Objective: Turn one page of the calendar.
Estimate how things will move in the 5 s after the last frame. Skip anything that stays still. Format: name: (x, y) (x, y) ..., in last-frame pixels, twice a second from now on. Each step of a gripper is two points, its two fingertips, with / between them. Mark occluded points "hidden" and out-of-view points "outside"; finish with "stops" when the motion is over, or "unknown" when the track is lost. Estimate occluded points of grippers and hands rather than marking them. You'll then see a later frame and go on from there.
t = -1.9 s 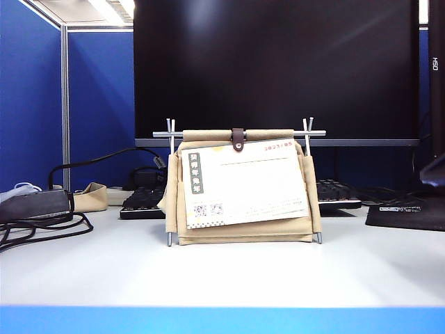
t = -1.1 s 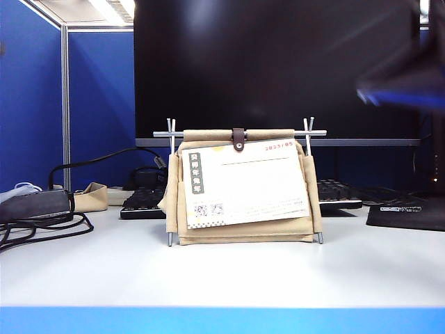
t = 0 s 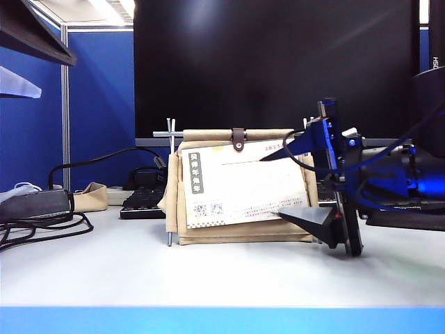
white May calendar page: (245, 183) (245, 183) (245, 183) (245, 183) (245, 183) (245, 183) (240, 179) (218, 168) (208, 153) (203, 153) (200, 149)
beige fabric calendar stand: (242, 186) (242, 186) (242, 186) (242, 186) (242, 186) (242, 186) (241, 186) (211, 184) (200, 183) stops
robot's right gripper: (265, 166)/(276, 214) (262, 149)/(278, 186) (262, 163)/(298, 190) (253, 185)/(300, 226) (244, 170)/(284, 214) (241, 186)/(280, 230) (238, 174)/(275, 218) (228, 117)/(254, 165) (216, 110)/(232, 146) (189, 122)/(209, 159) (187, 130)/(203, 161)

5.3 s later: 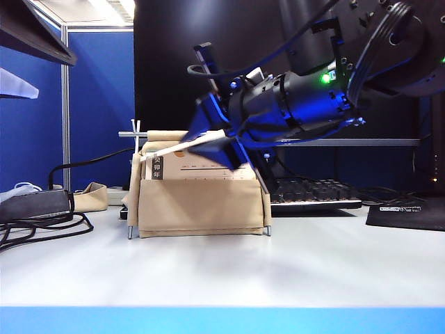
white May calendar page: (198, 143) (186, 115) (189, 96) (198, 93) (201, 98) (206, 99) hidden hidden hidden hidden hidden
robot's left gripper: (47, 89)/(78, 58) (45, 96)/(77, 65) (42, 105)/(74, 74) (46, 98)/(77, 66) (48, 98)/(78, 64) (50, 98)/(78, 64) (49, 102)/(77, 67) (54, 87)/(73, 60) outside (12, 104)/(12, 104) (5, 154)/(5, 154)
robot's right gripper: (183, 143)/(187, 150) (177, 104)/(177, 104) (186, 74)/(186, 75) (185, 39)/(187, 45) (199, 76)/(206, 92) (211, 70)/(222, 96) (207, 61)/(219, 87) (209, 29)/(213, 36) outside outside outside

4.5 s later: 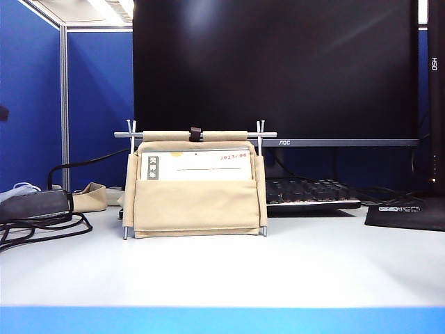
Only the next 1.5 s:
robot's left gripper: (12, 109)/(12, 109) (4, 157)/(4, 157) outside unknown

